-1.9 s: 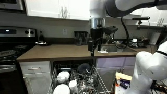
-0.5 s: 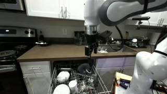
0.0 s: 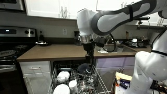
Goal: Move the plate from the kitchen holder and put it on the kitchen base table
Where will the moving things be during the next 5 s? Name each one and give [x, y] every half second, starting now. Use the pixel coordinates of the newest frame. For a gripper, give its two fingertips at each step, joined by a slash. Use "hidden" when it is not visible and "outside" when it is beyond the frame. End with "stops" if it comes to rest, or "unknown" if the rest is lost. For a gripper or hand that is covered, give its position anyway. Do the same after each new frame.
gripper: [93, 59]/[91, 66] [93, 61]/[92, 68] [92, 63]/[91, 71] [91, 71]/[92, 79] [91, 75]/[91, 84] [91, 79]/[91, 87] [91, 79]/[91, 87] [91, 81]/[92, 90] [88, 82]/[90, 91] [88, 85]/[91, 93] [88, 87]/outside

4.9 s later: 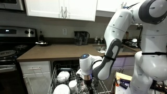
white plate: hidden hidden hidden hidden hidden hidden [88, 93] [89, 93] [88, 93] [86, 91] [83, 88]
gripper: [88, 87]/outside [87, 87]/outside [86, 87]/outside [86, 86]/outside [87, 88]/outside [88, 91]/outside [89, 93]/outside [90, 92]/[91, 93] [89, 90]/[90, 91] [87, 87]/[88, 88] [85, 84]/[86, 85]

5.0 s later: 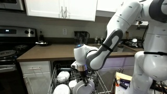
white plate: [83, 88] [81, 82] [79, 78] [77, 74] [75, 71] [76, 71] [76, 69] [75, 67] [74, 64] [73, 64] [72, 64]
gripper: [85, 84]/[86, 85] [83, 78]/[83, 79] [81, 74]/[82, 75] [79, 71]/[80, 72] [78, 68]/[78, 70] [78, 68]/[78, 69] [79, 68]/[79, 70] [78, 66]/[78, 67] [77, 63]/[77, 64] [76, 63]/[76, 64] [75, 63]/[75, 65]

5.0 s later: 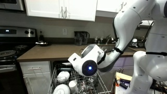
white plate: [72, 64] [73, 62] [74, 58] [74, 58] [73, 57] [73, 55] [73, 54] [73, 54] [74, 54] [74, 52] [74, 52]
gripper: [75, 63]/[75, 65] [76, 61]/[76, 63] [77, 59]/[77, 60] [76, 58]/[76, 59] [76, 57]/[75, 58] [75, 55]/[75, 57] [75, 54]/[75, 55] [76, 55]/[76, 57] [76, 54]/[76, 56] stops

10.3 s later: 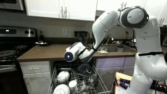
gripper: [76, 54]/[75, 56] [76, 54]/[75, 55] [76, 53]/[76, 55] [76, 54]/[76, 55] [77, 54]/[76, 56] [75, 56]/[75, 58] [74, 56]/[74, 57] [75, 55]/[74, 59] [74, 54]/[73, 59] [73, 52]/[72, 59] [72, 56]/[71, 64]

